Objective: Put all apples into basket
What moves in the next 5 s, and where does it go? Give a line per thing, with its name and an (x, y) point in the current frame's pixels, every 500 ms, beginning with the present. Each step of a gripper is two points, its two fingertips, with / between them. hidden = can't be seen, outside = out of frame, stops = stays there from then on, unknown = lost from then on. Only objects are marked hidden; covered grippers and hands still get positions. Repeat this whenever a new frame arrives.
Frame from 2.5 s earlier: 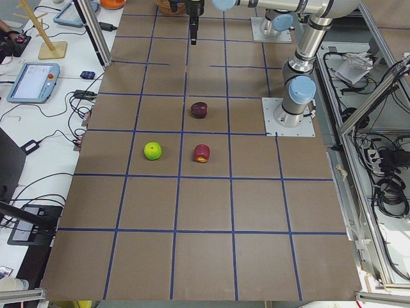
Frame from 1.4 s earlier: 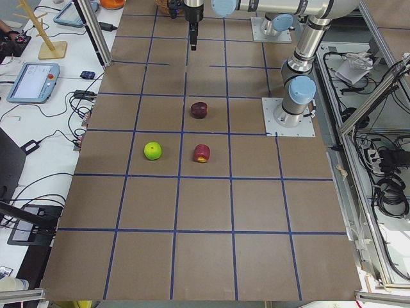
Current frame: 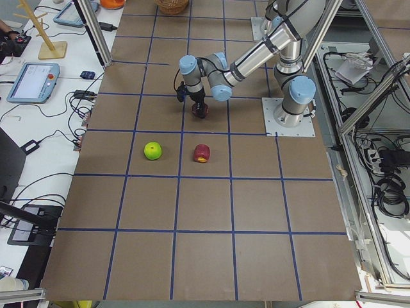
dark red apple: (199, 110) (196, 91) (193, 73) (190, 59) stops
red and yellow apple: (202, 153) (202, 153) (202, 153) (202, 153) (202, 153) (202, 153) (202, 153) (202, 153) (202, 153) (202, 153) (199, 143)
robot's left gripper: (203, 118)/(203, 106) (199, 108)/(197, 98) (193, 72)/(190, 62) (194, 67)/(192, 56) (188, 64)/(184, 52) (192, 72)/(189, 59) (201, 105)/(201, 90) (195, 139)/(199, 124) (195, 157)/(200, 141) (199, 162)/(204, 146) (200, 159)/(203, 147)
robot's right gripper: outside outside outside outside outside outside (181, 21)/(182, 12) (186, 51)/(186, 41) (185, 62)/(186, 52) (190, 67)/(191, 58) (186, 55)/(186, 48)

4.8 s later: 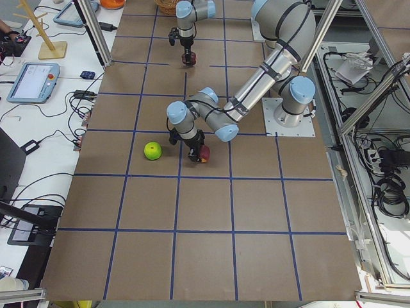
red and yellow apple: (202, 153) (195, 126) (188, 99) (188, 77) (188, 59) (189, 62) hidden hidden hidden (188, 62) (188, 62)
robot's left gripper: (199, 161)/(204, 146) (196, 149)/(198, 138) (189, 108)/(188, 97) (190, 72)/(186, 64) (191, 64)/(187, 56) (190, 63)/(185, 51) (181, 64)/(176, 52) (173, 91)/(172, 78) (160, 125)/(162, 110) (151, 146)/(157, 131) (151, 155)/(157, 139)
robot's right gripper: (190, 65)/(190, 57) (177, 23)/(178, 16) outside outside outside outside outside (173, 23)/(168, 15) (188, 47)/(181, 39) (191, 60)/(183, 52) (194, 66)/(185, 59)

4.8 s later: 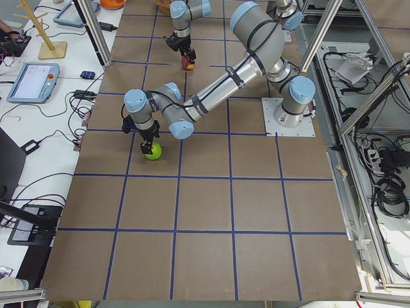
green apple: (152, 151) (152, 149) (152, 147) (152, 146) (164, 108) (175, 71) (184, 60) stops
robot's left gripper: (151, 153)/(158, 138) (151, 157)/(157, 142) (153, 160)/(158, 145) (154, 152)/(158, 138) (164, 118)/(166, 105) (179, 78)/(176, 67) (188, 65)/(185, 56) (189, 66)/(184, 56) (190, 55)/(186, 43) (203, 48)/(203, 35) (204, 52)/(205, 39)
robot's right gripper: (193, 64)/(184, 57) (193, 67)/(186, 60) (180, 42)/(178, 37) outside outside outside outside outside (171, 7)/(170, 0) (173, 36)/(173, 28) (179, 61)/(180, 52)

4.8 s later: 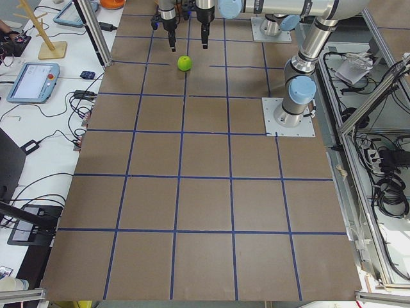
green apple: (184, 63) (181, 56) (178, 50) (176, 45) hidden hidden (171, 0) stops
robot's right gripper: (176, 54)/(176, 46) (184, 67)/(184, 57) (185, 70)/(186, 61) (173, 42)/(175, 35) (165, 1)/outside outside outside outside outside outside outside

